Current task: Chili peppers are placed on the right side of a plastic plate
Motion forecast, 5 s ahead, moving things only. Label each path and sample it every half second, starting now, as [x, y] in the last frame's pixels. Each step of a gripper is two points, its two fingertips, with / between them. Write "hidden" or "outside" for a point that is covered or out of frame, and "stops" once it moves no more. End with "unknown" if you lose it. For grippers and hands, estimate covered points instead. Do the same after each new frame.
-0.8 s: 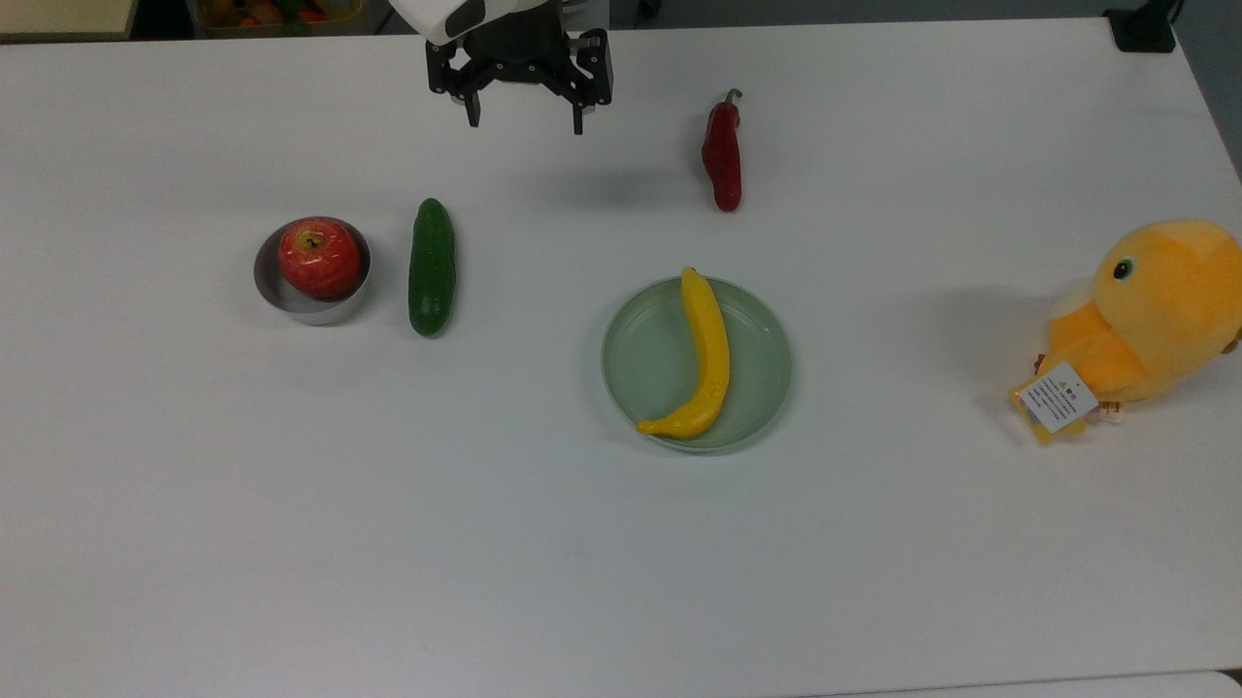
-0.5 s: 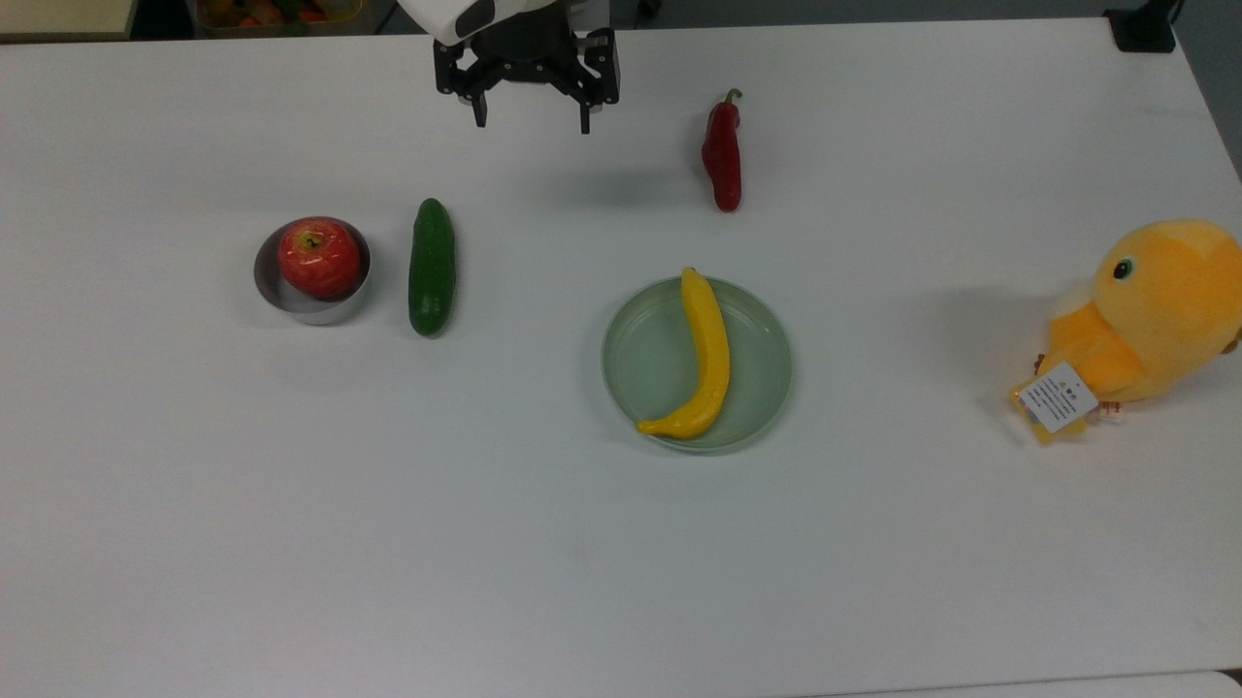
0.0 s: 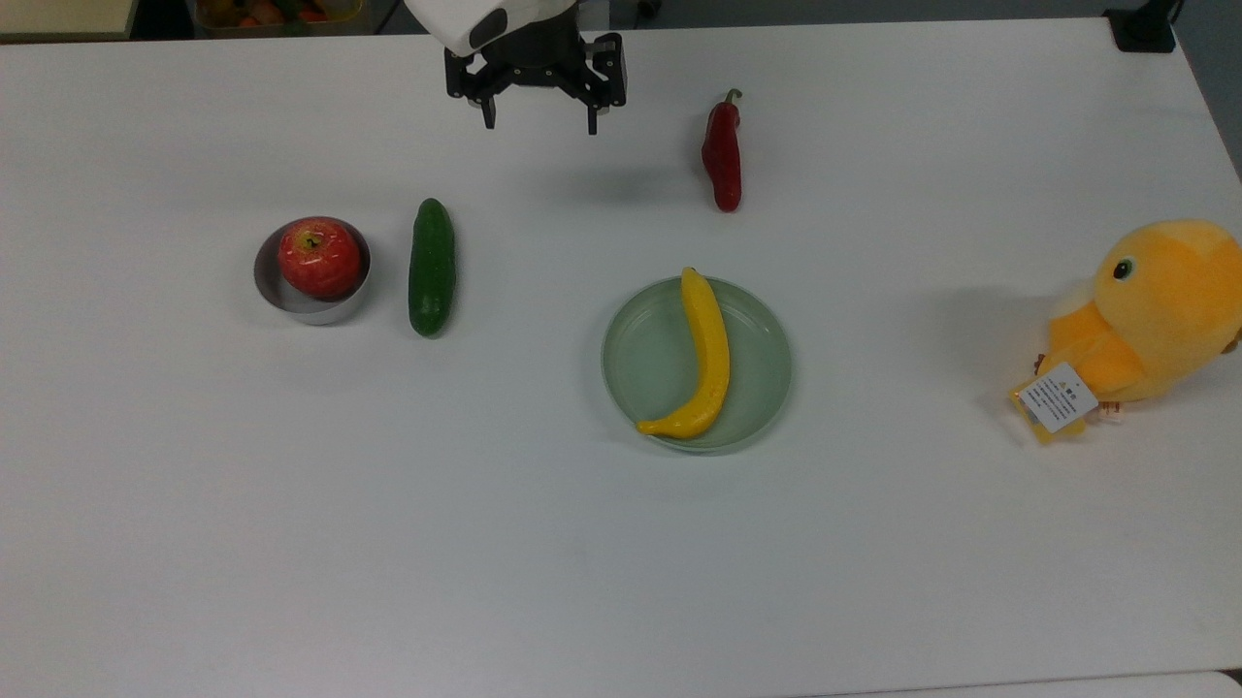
red chili pepper: [722, 153] [722, 153] [722, 153] [722, 153] [722, 153] [725, 156] [725, 168] [680, 203] [625, 254] [594, 314] [576, 355]
gripper: [496, 121]/[589, 126] [565, 103]/[652, 99] [683, 88]/[762, 74] [699, 129]/[774, 117] [697, 135]/[771, 124] [708, 143]/[738, 137] [708, 152]/[737, 147] [661, 190]/[693, 188] [602, 252]/[637, 251] [560, 332]/[597, 334] [557, 358]/[592, 358]

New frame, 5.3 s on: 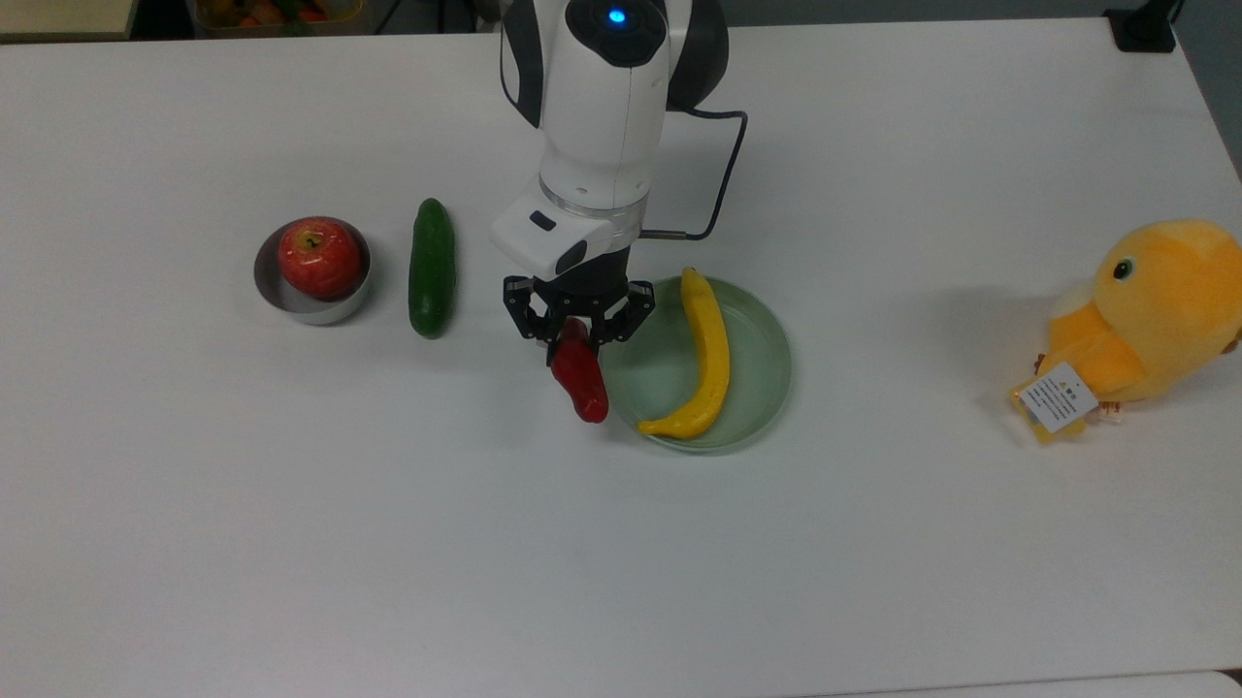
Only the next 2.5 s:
red chili pepper: [576, 359] [578, 394] stops
gripper: [557, 359]/[592, 359] [539, 358]/[605, 359] [524, 352]/[611, 354] [504, 254]/[600, 262] [520, 152]/[618, 159] [523, 118]/[621, 125]

